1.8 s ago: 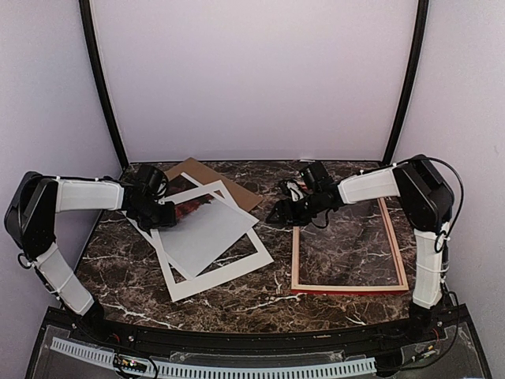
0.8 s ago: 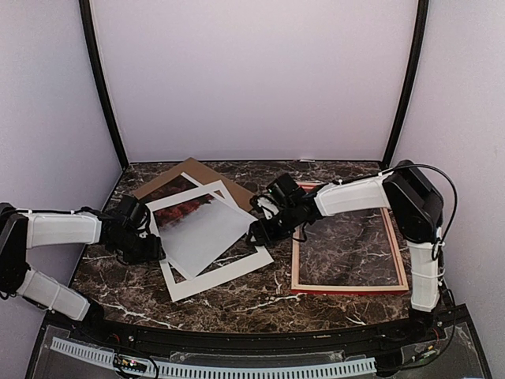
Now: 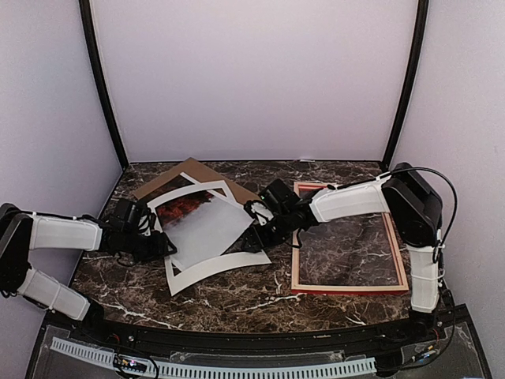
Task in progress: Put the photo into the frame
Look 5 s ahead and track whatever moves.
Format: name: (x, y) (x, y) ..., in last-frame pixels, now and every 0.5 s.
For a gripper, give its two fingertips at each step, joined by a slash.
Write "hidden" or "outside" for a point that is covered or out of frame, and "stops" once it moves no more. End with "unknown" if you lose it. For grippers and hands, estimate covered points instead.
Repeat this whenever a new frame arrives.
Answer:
white mat board: (203, 229) (203, 228) (204, 228) (207, 229) (217, 236) (225, 237) (227, 235) (229, 233) stops
robot's left gripper: (163, 255)/(176, 250) (164, 257)/(173, 253) (166, 254)/(176, 251) (169, 254)/(175, 253) (169, 253)/(175, 253) (176, 247)/(182, 246) stops
robot's right gripper: (243, 250)/(260, 244) (242, 250)/(260, 245) (241, 249)/(258, 245) (242, 250)/(259, 245) (256, 246)/(274, 242) (265, 237)/(283, 234) (267, 238)/(286, 237) (265, 239)/(283, 239) (269, 241)/(280, 242) (268, 234)/(274, 236) (271, 231)/(271, 231)

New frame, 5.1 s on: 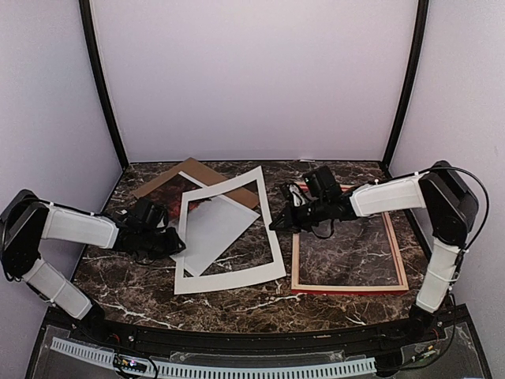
white mat board: (226, 231) (261, 226) (301, 225) (325, 225) (332, 224) (328, 220) (333, 205) (346, 210) (345, 214) (347, 221) (347, 224)
robot's left gripper: (178, 249)/(185, 246) (174, 233)/(189, 228) (178, 226)/(195, 223) (183, 227)/(200, 225) (183, 227)/(200, 225) (184, 230)/(201, 228) (185, 232)/(202, 230) (187, 233)/(204, 231) (188, 234)/(205, 232) (192, 232)/(209, 230) (194, 235)/(211, 233)
robot's right gripper: (271, 227)/(271, 227) (296, 214)/(296, 214) (351, 218)/(352, 218) (374, 219)/(375, 219) (384, 220)/(384, 220) (374, 210)/(375, 210) (376, 197)/(376, 197) (388, 204)/(388, 204) (388, 212)/(388, 212) (391, 216)/(391, 216) (390, 220)/(390, 220)

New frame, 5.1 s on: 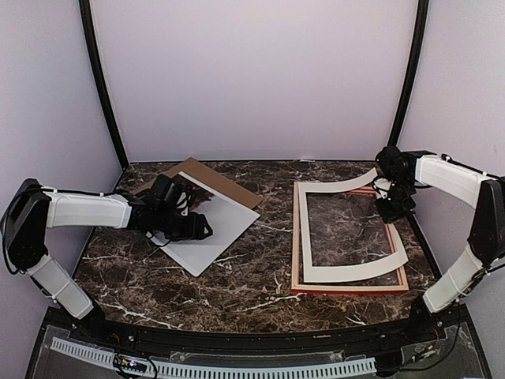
white mat board: (347, 224) (345, 226) (343, 228) (342, 229) (337, 230) (331, 230) (304, 234) (299, 234) stops
wooden picture frame: (343, 235) (343, 235) (343, 235) (342, 235) (338, 236) (333, 237) (304, 239) (299, 240) stops
robot's left gripper: (194, 234)/(212, 233) (196, 234)/(213, 232) (197, 233)/(215, 232) (197, 234)/(215, 233) (198, 234)/(216, 233) (199, 236)/(217, 234) (208, 242)/(225, 241) (224, 239)/(241, 240) (226, 241)/(243, 243) stops
robot's right gripper: (389, 220)/(390, 220) (387, 227)/(391, 225) (387, 227)/(400, 221) (383, 214)/(405, 210) (385, 218)/(398, 220) (377, 221)/(384, 223) (344, 222)/(355, 226) (336, 204)/(354, 204) (324, 191)/(341, 189) (316, 189)/(331, 186) (316, 193)/(330, 190)

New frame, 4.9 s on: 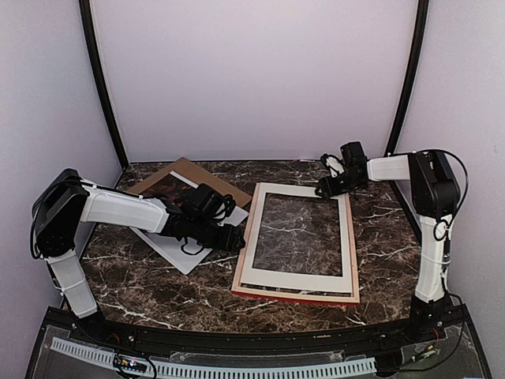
white mat board: (298, 235) (298, 239) (298, 239) (298, 239) (298, 239) (298, 239) (298, 239) (307, 240) (317, 240) stops
wooden picture frame: (298, 240) (298, 240) (298, 240) (298, 240) (298, 240) (298, 240) (298, 240) (307, 241) (317, 241) stops
robot's left gripper: (226, 242)/(244, 245) (227, 243)/(245, 245) (227, 243)/(245, 245) (209, 234)/(230, 239) (162, 223)/(185, 222) (141, 242)/(162, 233) (135, 243)/(155, 232) (136, 244)/(155, 233) (137, 248)/(156, 237) (140, 251)/(158, 239) (146, 247)/(160, 236)
robot's right gripper: (315, 193)/(330, 189) (318, 200)/(330, 197) (319, 198)/(333, 195) (331, 198)/(349, 197) (340, 222)/(357, 221) (274, 198)/(292, 195) (214, 219)/(231, 212) (226, 239)/(243, 232) (240, 229)/(258, 223) (233, 214)/(249, 212) (229, 217)/(240, 217)

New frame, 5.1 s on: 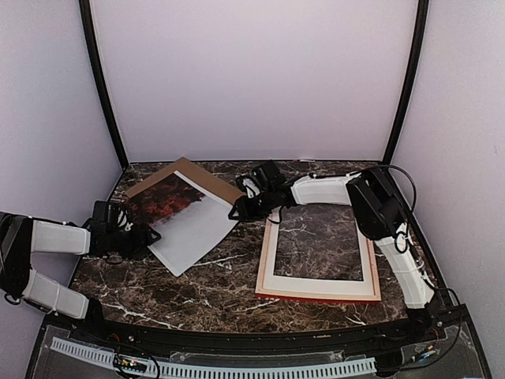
photo print: (179, 216) (183, 218) (188, 220) (193, 225) (200, 224) (211, 212) (231, 170) (221, 190) (212, 210) (208, 217) (207, 218)
robot's left gripper: (146, 247)/(160, 236) (146, 247)/(160, 236) (148, 252)/(161, 239) (162, 261)/(172, 246) (162, 262)/(174, 248) (160, 254)/(175, 243) (162, 236)/(176, 224) (163, 221)/(174, 207) (171, 236)/(183, 220) (178, 239)/(186, 227) (183, 233)/(184, 231)
robot's right gripper: (230, 218)/(239, 218) (234, 220)/(238, 220) (236, 201)/(238, 201) (244, 216)/(246, 217) (245, 233)/(250, 235) (259, 215)/(260, 215) (277, 152)/(278, 151) (229, 235)/(230, 234) (216, 255)/(217, 254) (210, 263)/(213, 260) (205, 269)/(214, 260)

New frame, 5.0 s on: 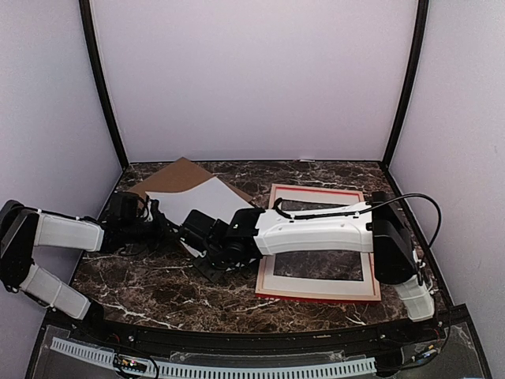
white mat board: (317, 240) (317, 240) (317, 240) (317, 240) (317, 240) (308, 242) (296, 243) (289, 243) stops
photo print: (207, 218) (210, 214) (215, 201) (210, 185) (209, 187) (209, 186) (244, 198) (288, 223) (301, 244) (299, 243) (298, 241)
wooden picture frame: (317, 241) (317, 241) (317, 241) (317, 241) (317, 241) (308, 243) (296, 244) (289, 244) stops
robot's left gripper: (183, 233)/(184, 231) (182, 219)/(183, 219) (183, 198)/(183, 198) (179, 184)/(180, 184) (180, 184)/(180, 184) (181, 180)/(181, 180) (214, 168)/(214, 167) (276, 192)/(276, 192) (264, 238)/(264, 238) (259, 236)/(259, 236) (258, 231)/(259, 231)
robot's right gripper: (205, 269)/(214, 260) (208, 261)/(232, 241) (303, 209)/(330, 203) (362, 220)/(380, 224) (362, 227)/(372, 230) (359, 231)/(365, 232) (334, 229)/(346, 231) (371, 203)/(392, 209) (373, 204)/(396, 210) (369, 208)/(391, 214) (366, 210)/(389, 216)

